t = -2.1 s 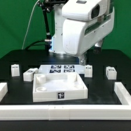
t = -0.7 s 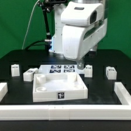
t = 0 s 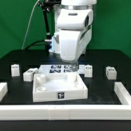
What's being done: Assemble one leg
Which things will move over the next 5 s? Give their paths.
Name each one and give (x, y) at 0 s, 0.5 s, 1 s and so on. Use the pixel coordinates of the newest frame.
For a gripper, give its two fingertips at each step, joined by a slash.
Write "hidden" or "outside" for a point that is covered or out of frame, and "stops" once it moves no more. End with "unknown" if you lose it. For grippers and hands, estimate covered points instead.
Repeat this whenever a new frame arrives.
white square tabletop: (59, 87) (59, 87) (59, 87) (59, 87) (59, 87) (59, 87) (60, 88) (62, 89) (74, 92) (84, 94) (93, 96)
gripper: (76, 69)/(81, 60) (76, 69)/(72, 62) (75, 70)/(71, 62) (66, 72)/(62, 65) (62, 81)/(59, 73) (61, 78)/(60, 74) (61, 76)/(60, 75) (61, 76)/(60, 75) (74, 79)/(74, 78) (91, 82)/(91, 82) (95, 84)/(94, 82)

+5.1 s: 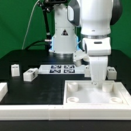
gripper: (95, 84)/(94, 82) (95, 87)/(93, 79) (95, 86)/(93, 78) (99, 72)/(99, 66) (96, 72)/(101, 66) (99, 71)/(113, 67) (104, 69)/(121, 67) (103, 69)/(120, 68) (103, 70)/(120, 69) (104, 70)/(120, 70) (103, 72)/(119, 72)

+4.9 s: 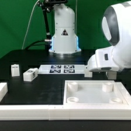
white table leg with tags: (111, 73) (111, 73) (111, 73) (111, 70) (111, 64) (112, 63) (113, 58) (117, 62) (119, 65) (118, 69) (118, 76)
gripper: (103, 72)/(119, 72) (103, 73)/(117, 72) (107, 73)/(114, 72) (107, 69)/(114, 69) (106, 63)/(114, 63) (107, 64)/(115, 64) (109, 59)/(117, 58) (111, 63)/(119, 61) (113, 65)/(121, 64) (109, 69)/(118, 67) (112, 77)/(121, 75)

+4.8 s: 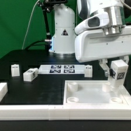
white table leg with tags: (118, 74) (118, 78) (118, 81) (118, 84) (118, 87) stops
gripper: (112, 76)/(121, 74) (110, 77)/(120, 76) (110, 80)/(120, 79) (112, 86)/(121, 85) (111, 88)/(121, 86) (105, 88)/(126, 86) (105, 86)/(127, 83) (109, 84)/(130, 80) (108, 82)/(129, 76) (107, 83)/(128, 77) (104, 83)/(126, 77)

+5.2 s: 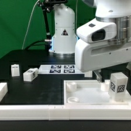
gripper: (104, 82)/(126, 76) (105, 85)/(127, 79) (110, 83)/(121, 80) (110, 83)/(121, 81) (112, 81)/(123, 82) (116, 81)/(125, 83) (107, 82)/outside (108, 84)/outside (111, 84)/(127, 80) (113, 83)/(123, 81) (113, 83)/(124, 83)

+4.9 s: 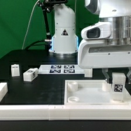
gripper: (113, 83)/(124, 83) (114, 82)/(124, 84) (110, 82)/outside (108, 84)/outside (111, 85)/(130, 81) (115, 84)/(123, 82) (113, 84)/(123, 82) (111, 84)/(123, 84) (111, 83)/(121, 85) (108, 82)/(126, 86) (108, 83)/outside

